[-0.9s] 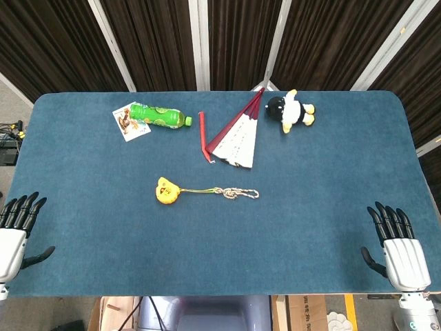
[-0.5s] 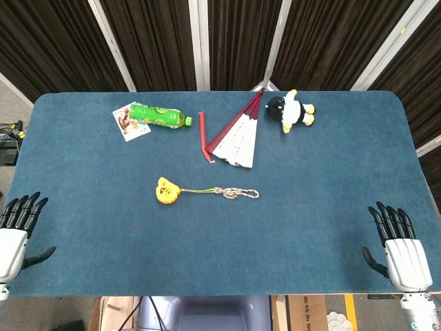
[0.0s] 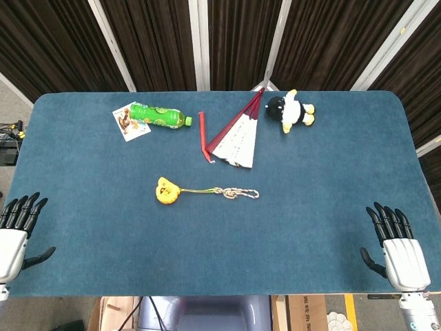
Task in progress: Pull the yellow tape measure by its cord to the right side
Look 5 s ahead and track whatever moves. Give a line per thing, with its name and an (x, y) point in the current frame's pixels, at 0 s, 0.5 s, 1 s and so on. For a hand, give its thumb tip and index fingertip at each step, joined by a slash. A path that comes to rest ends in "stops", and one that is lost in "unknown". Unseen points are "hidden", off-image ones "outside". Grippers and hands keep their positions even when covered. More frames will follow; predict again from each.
right robot hand: (361, 248)/(367, 208) (318, 225)/(317, 191) (277, 207)/(271, 183) (254, 200)/(250, 186) (256, 197)/(254, 189) (256, 196)/(255, 191) (255, 196)/(254, 192) (253, 196)/(252, 192) (253, 196)/(253, 192) (253, 196)/(252, 192) (262, 195)/(261, 191)

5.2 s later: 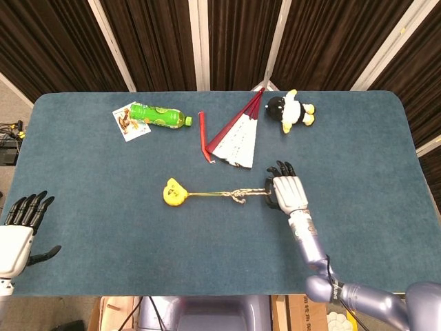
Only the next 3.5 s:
yellow tape measure with cord: (175, 193) (199, 199) (245, 205) (286, 202) (312, 195) (322, 191) stops
right robot hand: (267, 194)/(267, 190) (292, 190)/(293, 185) (333, 173)/(335, 169) (372, 158)/(374, 154) (396, 151)/(399, 147) (398, 155)/(408, 137) (370, 179)/(385, 141) (358, 224)/(368, 182)

